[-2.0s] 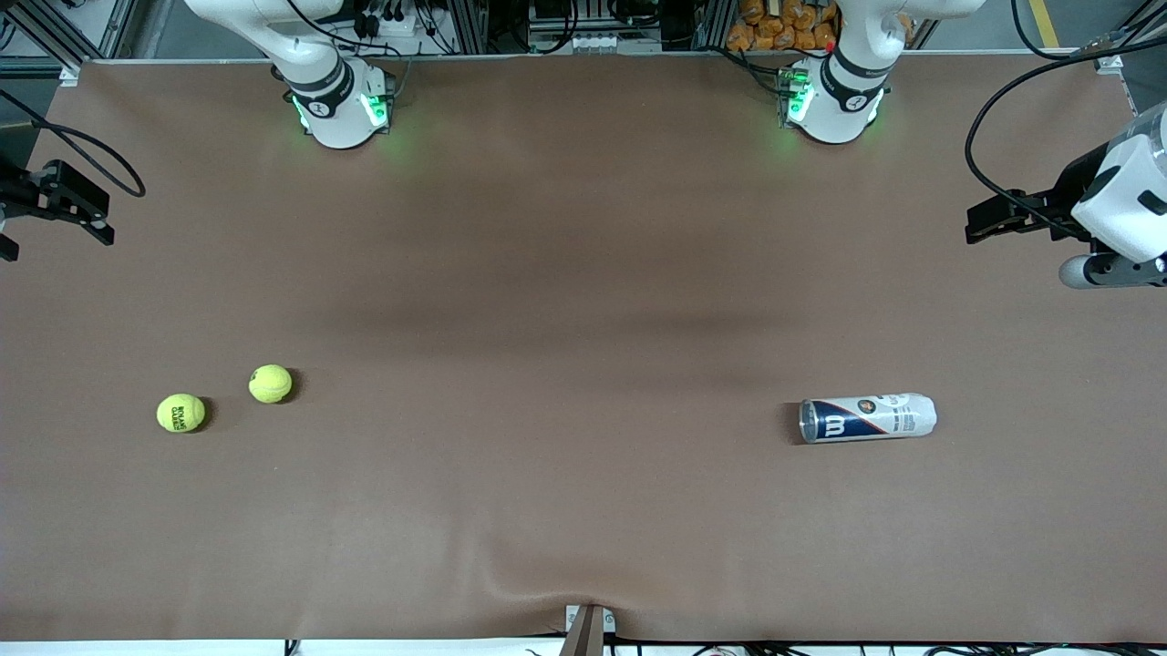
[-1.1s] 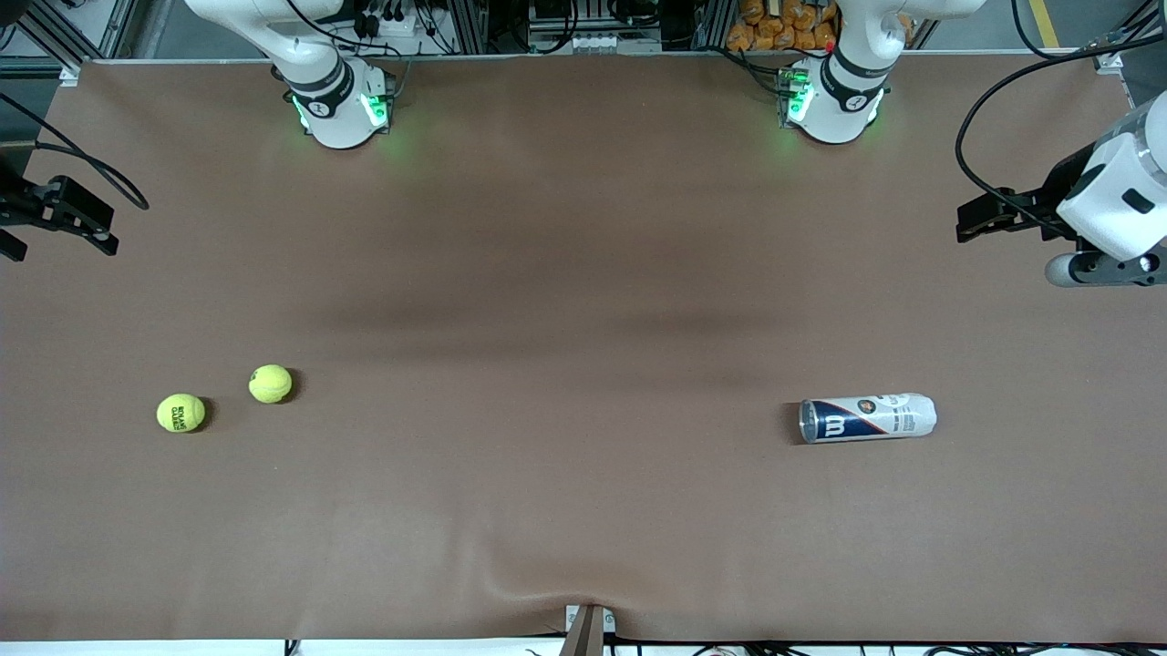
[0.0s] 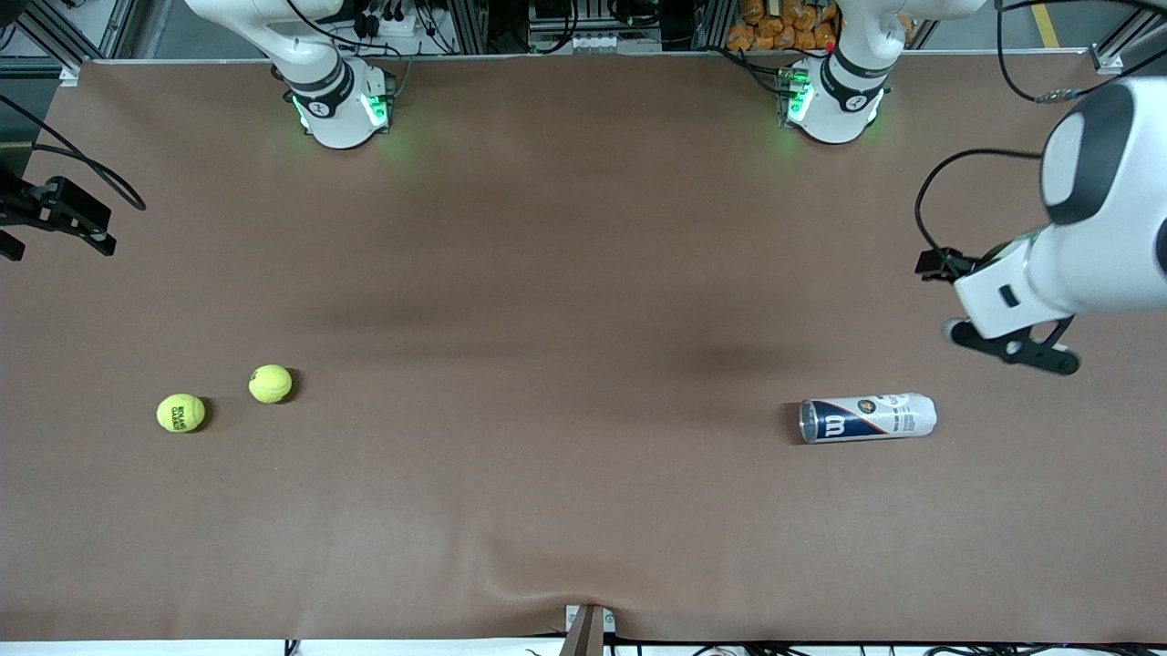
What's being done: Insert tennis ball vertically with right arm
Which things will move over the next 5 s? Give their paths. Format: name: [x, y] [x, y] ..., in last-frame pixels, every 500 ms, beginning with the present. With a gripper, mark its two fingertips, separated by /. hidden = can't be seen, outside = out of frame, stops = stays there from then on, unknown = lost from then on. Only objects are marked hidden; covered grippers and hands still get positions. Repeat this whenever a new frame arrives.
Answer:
plain yellow tennis ball: [270, 383] [270, 383] [270, 383] [270, 383] [270, 383] [270, 383] [270, 384] [270, 385] [270, 386] [259, 386] [209, 364]
white and blue tennis ball can: [868, 417] [868, 417] [868, 417] [868, 417] [868, 417] [868, 417] [868, 417] [859, 419] [844, 421] [804, 421] [752, 413]
robot's left gripper: [928, 275]/[998, 294] [924, 325]/[979, 364] [900, 363]/[938, 409] [884, 388]/[913, 435] [871, 394]/[896, 441] [865, 397]/[888, 443] [861, 398]/[882, 443] [857, 405]/[870, 439] [838, 409]/[851, 444] [805, 402]/[820, 438] [753, 389]/[771, 425]
robot's right gripper: [25, 254]/[110, 249] [31, 255]/[111, 252] [78, 285]/[149, 282] [147, 324]/[209, 320] [196, 357]/[251, 353] [225, 381]/[277, 376] [244, 387]/[293, 382] [254, 390]/[295, 386] [257, 391]/[291, 389] [247, 391]/[281, 388] [200, 368]/[239, 365]

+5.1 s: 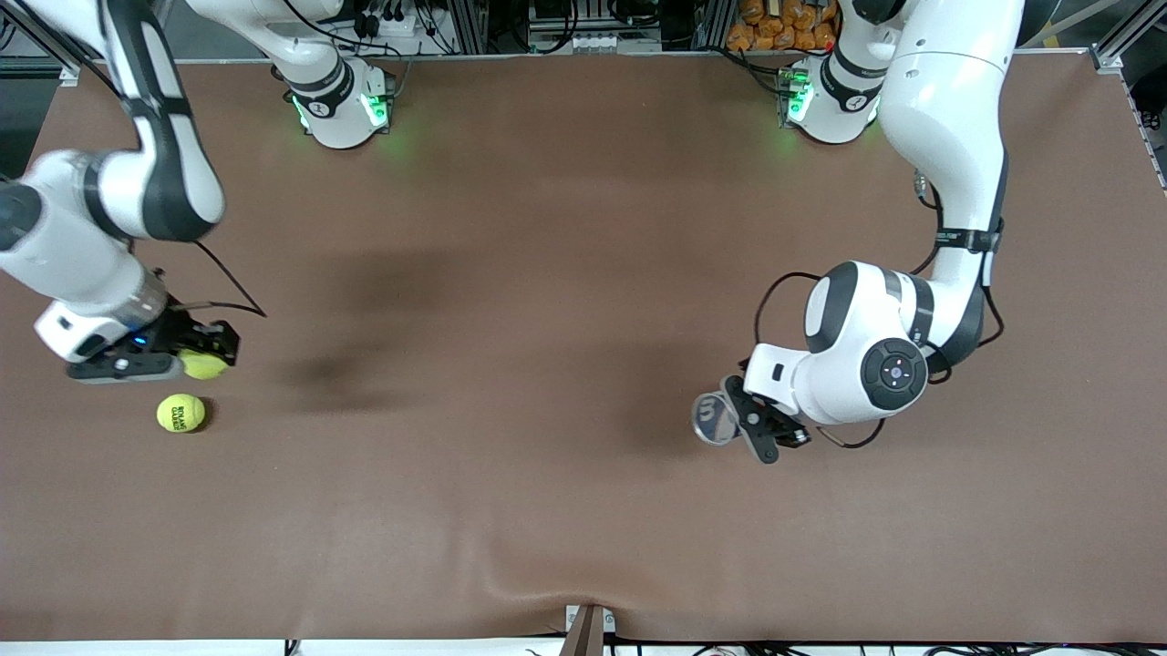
plain yellow tennis ball: [202, 361] [117, 306] [78, 268] [82, 272] [82, 272] [82, 272] [85, 272] [89, 274] [93, 275] [215, 295] [322, 298]
white and blue tennis ball can: [746, 412] [662, 401] [569, 381] [514, 366] [480, 334] [473, 313] [471, 304] [470, 298] [469, 292] stops
robot's left gripper: [744, 388]/[762, 424] [657, 380]/[676, 417] [565, 359]/[584, 396] [503, 355]/[526, 389] [463, 329]/[491, 359] [460, 310]/[487, 336] [456, 300]/[482, 325] [456, 297]/[483, 320] [453, 293]/[481, 317] stops
robot's right gripper: [191, 364]/[231, 361] [103, 305]/[152, 302] [70, 270]/[123, 267] [74, 274]/[126, 271] [73, 274]/[126, 271] [73, 274]/[126, 271] [73, 274]/[126, 271] [73, 274]/[126, 271] [81, 276]/[134, 274] [197, 293]/[245, 298] [321, 298]/[364, 305]

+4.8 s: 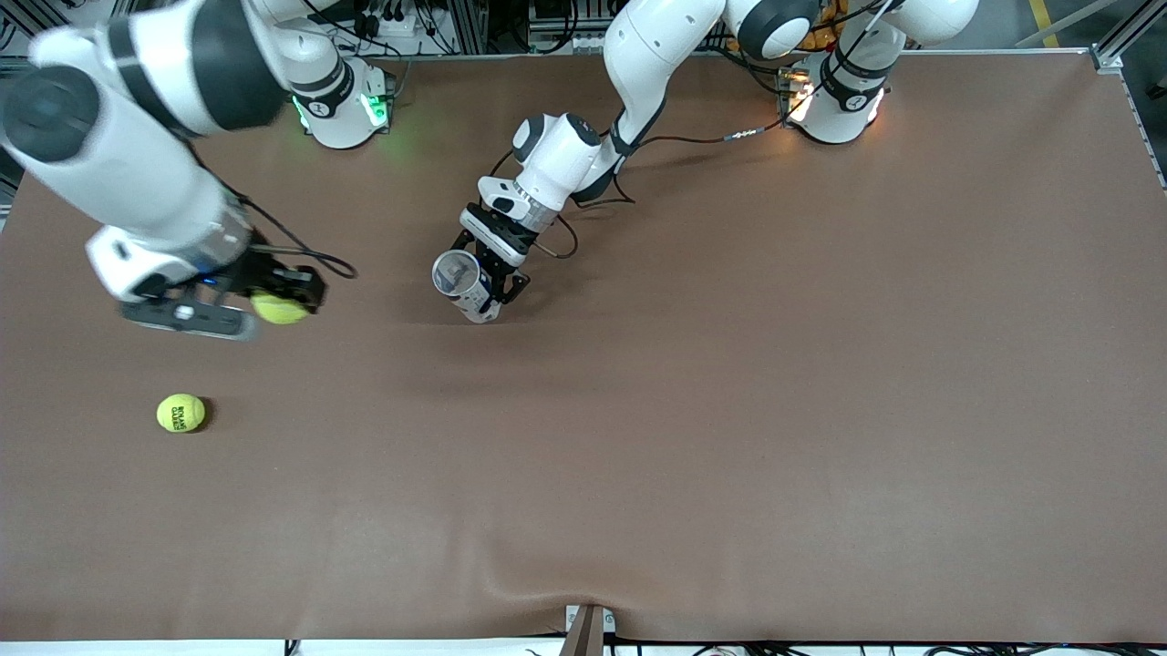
plain yellow tennis ball: [281, 304] [363, 293] [416, 277] [446, 275] [456, 278] [456, 280] [460, 281] [467, 284] [472, 294] stops
robot's right gripper: [271, 300]/[316, 306] [350, 289]/[393, 295] [403, 261]/[445, 265] [421, 266]/[461, 269] [436, 270]/[475, 274] [434, 271]/[473, 275] [422, 270]/[478, 276] [331, 290]/[392, 292] [187, 331]/[251, 330] [144, 377]/[203, 376] [145, 401]/[199, 398]

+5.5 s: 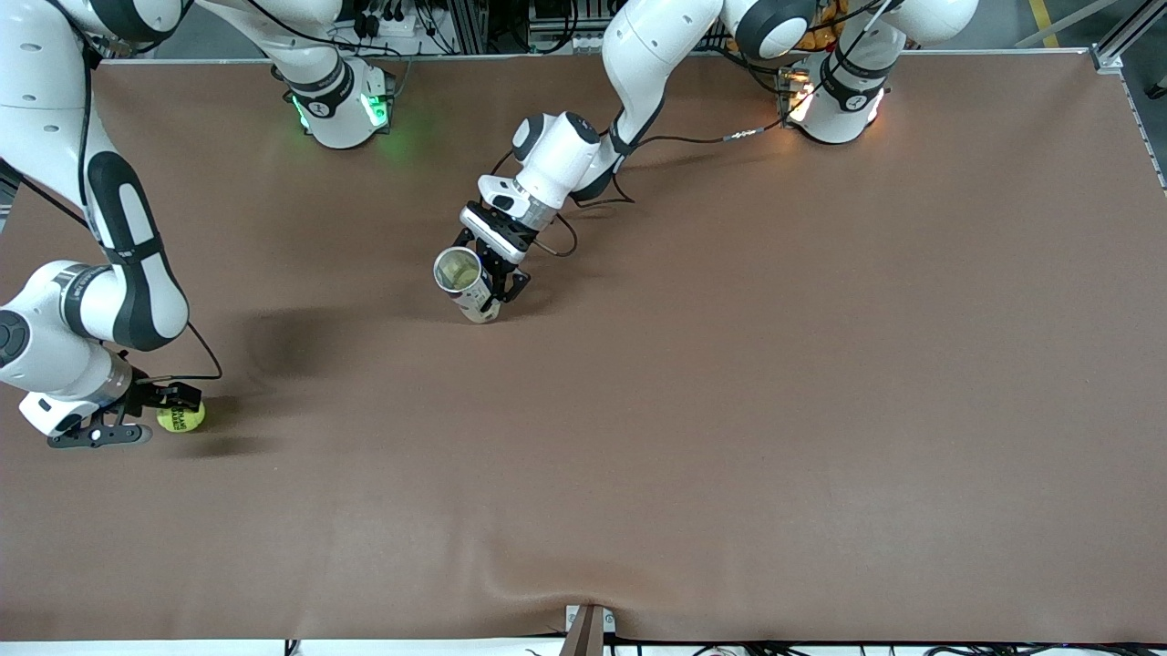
yellow tennis ball with black logo: [181, 414] [177, 414] [176, 414] [179, 411] [185, 400] [226, 377] [336, 331] [405, 298] [459, 272] stops
robot's right gripper: [139, 411]/[192, 407] [143, 413]/[195, 409] [151, 415]/[192, 412] [153, 416]/[189, 413] [145, 416]/[183, 411] [203, 377]/[241, 379] [319, 325]/[356, 336] [410, 267]/[447, 281] [430, 243]/[467, 257] [427, 251]/[463, 266] [429, 255]/[466, 269]

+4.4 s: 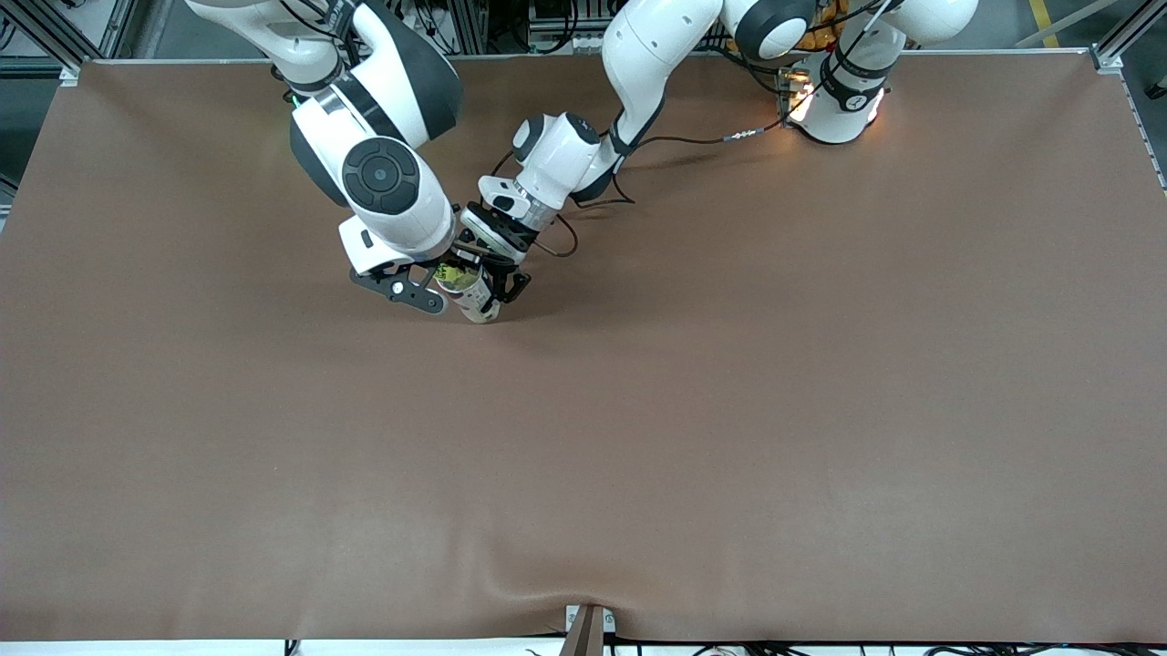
robot's left gripper: [452, 286]/[481, 311] [452, 286]/[481, 311] [452, 286]/[481, 311] [452, 287]/[481, 311] [453, 287]/[483, 311] [454, 286]/[483, 311] [454, 286]/[484, 312] [451, 279]/[486, 309] [449, 271]/[483, 303] [462, 265]/[496, 297] [485, 268]/[517, 301]
robot's right gripper: [426, 251]/[463, 265] [428, 254]/[465, 268] [430, 256]/[467, 270] [422, 253]/[474, 274] [412, 258]/[464, 279] [407, 261]/[459, 281] [353, 267]/[410, 284] [218, 274]/[284, 288] [118, 283]/[195, 289] [45, 299]/[130, 294] [61, 305]/[148, 303]

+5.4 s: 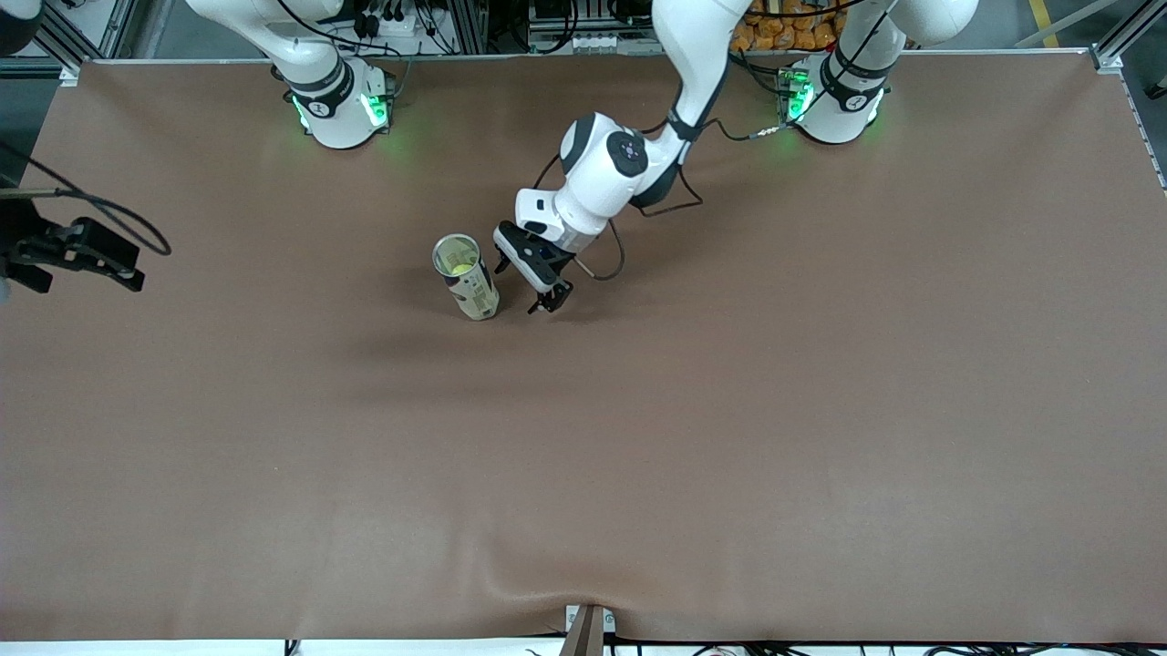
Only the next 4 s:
robot's left gripper: [497, 273]/[528, 310] [534, 278]/[561, 323] [592, 292]/[630, 335] [709, 319]/[756, 360] [816, 325]/[876, 351] [896, 282]/[965, 295] [971, 253]/[1045, 262] [937, 234]/[1013, 241] [977, 240]/[1052, 241]
robot's right gripper: [53, 285]/[139, 283] [81, 256]/[164, 253] [88, 256]/[170, 253] [91, 251]/[173, 247] [82, 244]/[164, 242] [71, 230]/[158, 229] [71, 229]/[158, 229] [78, 230]/[166, 228] [82, 230]/[169, 228]

